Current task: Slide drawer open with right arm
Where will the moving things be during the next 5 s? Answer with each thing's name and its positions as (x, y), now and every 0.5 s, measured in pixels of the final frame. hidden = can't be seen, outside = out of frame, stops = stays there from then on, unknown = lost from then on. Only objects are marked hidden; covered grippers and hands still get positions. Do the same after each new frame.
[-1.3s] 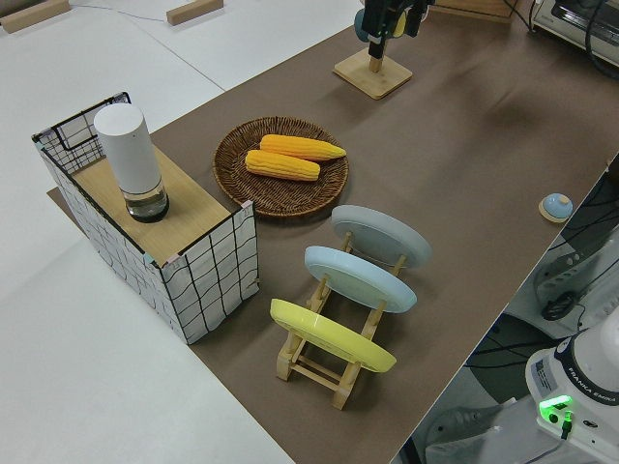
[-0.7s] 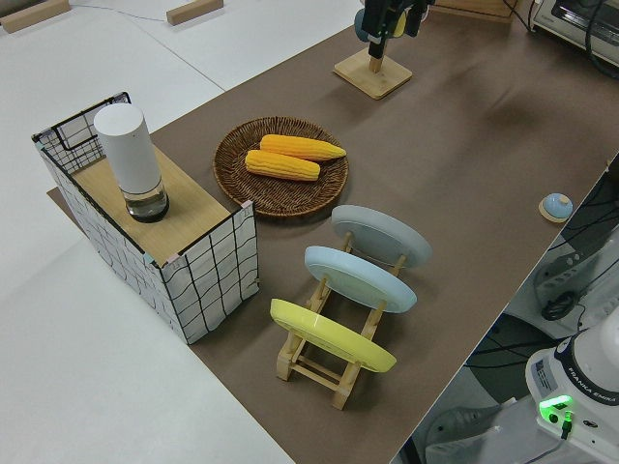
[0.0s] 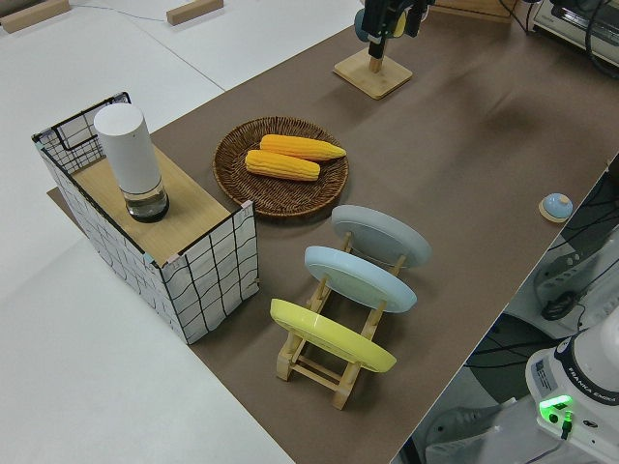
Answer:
wooden drawer: hidden hidden hidden (478, 2) (480, 3) (481, 3) (485, 3) (491, 4) (494, 4) stops

